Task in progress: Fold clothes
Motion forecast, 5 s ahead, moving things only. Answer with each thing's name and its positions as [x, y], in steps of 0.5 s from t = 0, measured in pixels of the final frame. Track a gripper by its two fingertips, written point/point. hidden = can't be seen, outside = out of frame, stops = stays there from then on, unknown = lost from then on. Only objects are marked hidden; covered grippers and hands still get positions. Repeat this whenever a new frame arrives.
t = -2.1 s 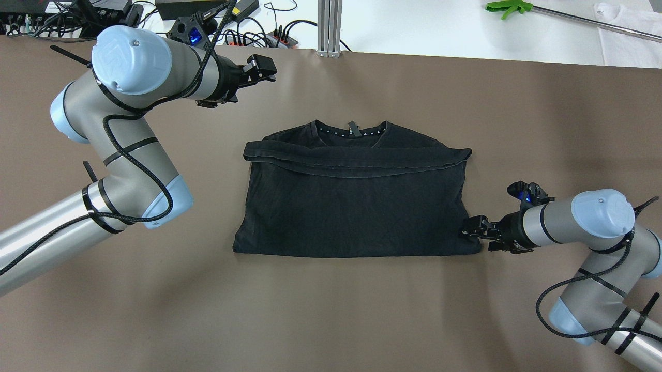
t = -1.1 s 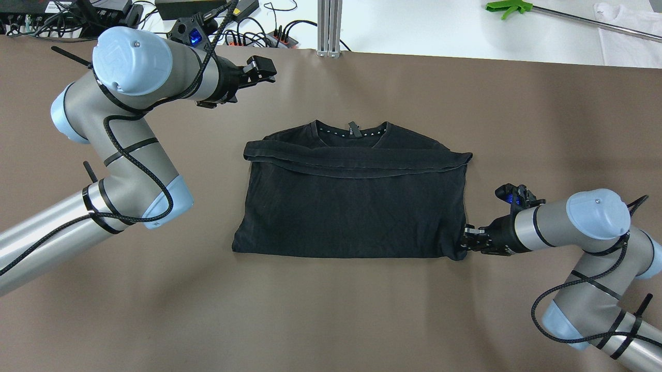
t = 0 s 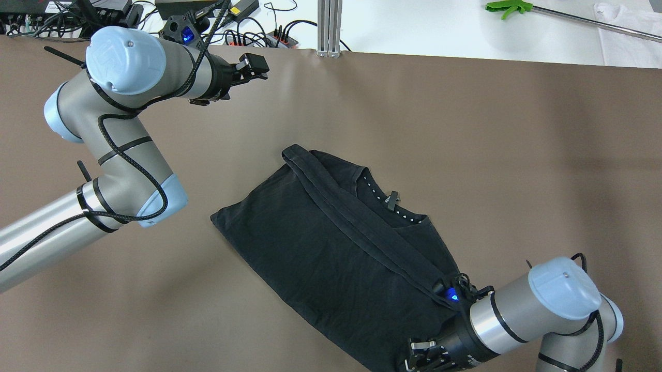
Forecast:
robot's left gripper: [230, 94]/[264, 75] [225, 100]/[259, 82] [212, 147]/[248, 131] [208, 192]/[241, 179] [205, 200]/[236, 188] [207, 221]/[238, 211] [196, 227]/[227, 218] [202, 233]/[234, 224] [208, 236]/[237, 227] [227, 231]/[236, 228] [235, 223]/[236, 223]
robot's right gripper: outside [389, 370]/outside [393, 308]/[425, 319] [400, 282]/[431, 294] [402, 278]/[432, 290] stops

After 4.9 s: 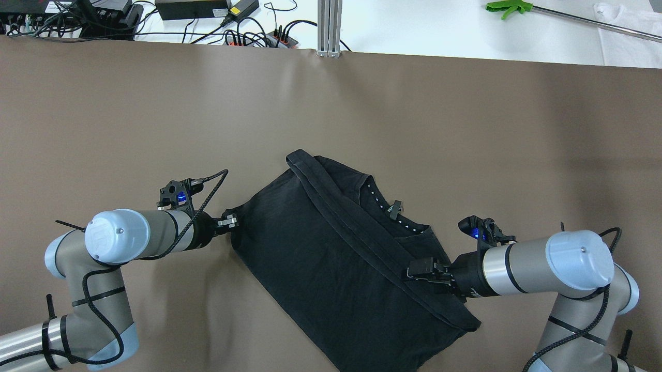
black T-shirt: [344, 263] [340, 254] [333, 235] [331, 222] [332, 215] stops
robot's left gripper: [236, 226]/[237, 226] [231, 200]/[232, 199] [250, 147]/[251, 147] [281, 115]/[282, 115] [284, 104]/[289, 102] [268, 99]/[292, 92] [267, 94]/[300, 86] [265, 96]/[297, 87] [260, 99]/[292, 90] stops
robot's right gripper: [403, 276]/[433, 288] [404, 274]/[433, 286] [404, 270]/[434, 283] [405, 270]/[435, 282] [403, 267]/[433, 280] [397, 262]/[427, 274] [376, 288]/[410, 295] [373, 321]/[410, 312] [366, 332]/[400, 318] [360, 329]/[391, 315] [366, 325]/[383, 317]

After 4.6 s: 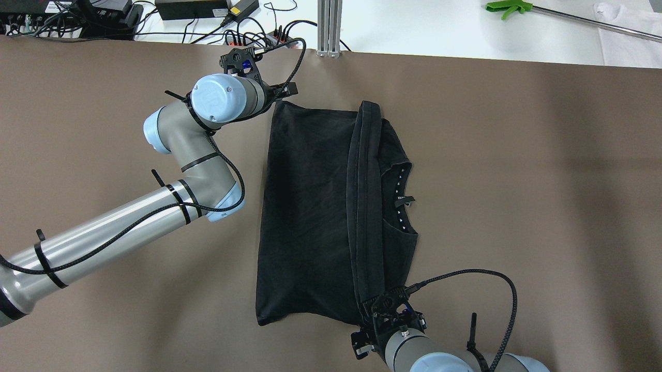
black T-shirt: [332, 215] [332, 215] [332, 215] [336, 218] [342, 222] [348, 227] [352, 231] [356, 234] stops
robot's right gripper: [362, 327]/[388, 315] [372, 322]/[377, 320] [378, 320]/[379, 320] [397, 293]/[398, 292] [429, 311]/[430, 311] [443, 330]/[444, 330] [443, 331]/[444, 331] [450, 333]/[451, 334] [462, 331]/[463, 331] [448, 284]/[471, 298] [433, 225]/[467, 239]

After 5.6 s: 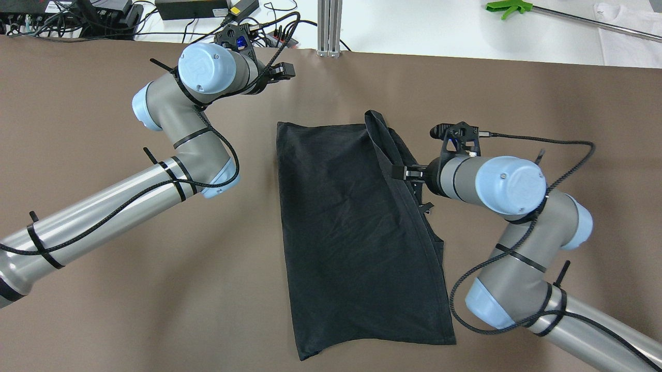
robot's left gripper: [255, 84]/[287, 75] [245, 76]/[278, 67] [241, 76]/[274, 68] [240, 78]/[272, 69] [240, 78]/[273, 70] [241, 75]/[274, 67] [240, 69]/[273, 60] stops
robot's right gripper: [396, 169]/[431, 172] [366, 138]/[400, 138] [351, 125]/[384, 123] [359, 125]/[390, 121] [387, 118]/[419, 111] [434, 106]/[466, 98] [415, 101]/[447, 97] [401, 136]/[432, 140] [389, 160]/[420, 163] [402, 168]/[433, 169] [426, 155]/[457, 154]

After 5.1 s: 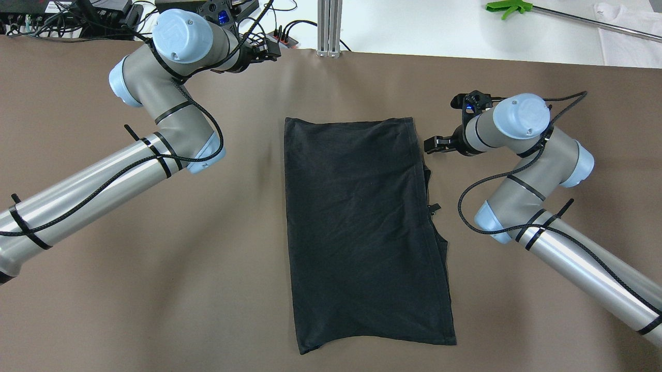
black T-shirt: [365, 231] [365, 231] [365, 231] [365, 231] [365, 231] [365, 231] [365, 231] [364, 231] [360, 230] [356, 229] [352, 228]
robot's left gripper: [241, 67]/[274, 57] [242, 65]/[275, 55] [240, 64]/[273, 54] [238, 65]/[271, 56] [237, 66]/[270, 56] [237, 68]/[270, 58] [235, 70]/[268, 60] [236, 73]/[268, 64] [238, 78]/[271, 69] [238, 79]/[271, 70] [240, 116]/[272, 102]
robot's right gripper: [429, 151]/[460, 151] [420, 147]/[451, 157] [420, 182]/[450, 191] [419, 217]/[448, 227] [425, 240]/[454, 256] [420, 279]/[450, 293] [407, 306]/[437, 318] [404, 309]/[434, 321] [398, 310]/[415, 320] [397, 316]/[400, 317] [388, 313]/[391, 315]

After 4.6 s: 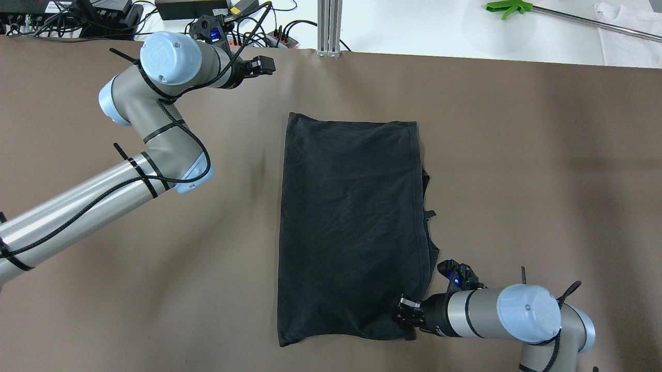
black T-shirt: [355, 228] [351, 227] [349, 227] [348, 226] [348, 226] [348, 226] [348, 226] [343, 237] [339, 260] [341, 245] [341, 230]
robot's left gripper: [237, 81]/[270, 71] [247, 146]/[279, 130] [246, 249]/[277, 230] [255, 316]/[287, 299] [253, 331]/[285, 315] [261, 331]/[290, 316] [281, 323]/[287, 320] [263, 325]/[264, 324] [265, 340]/[267, 339] [262, 303]/[263, 302] [258, 218]/[259, 218]
robot's right gripper: [394, 315]/[397, 317] [385, 312]/[388, 314] [382, 308]/[385, 310] [376, 307]/[379, 309] [376, 307]/[379, 309] [376, 307]/[379, 309] [377, 307]/[380, 309] [373, 317]/[376, 319] [365, 356]/[368, 358] [369, 325]/[372, 327] [380, 271]/[382, 273]

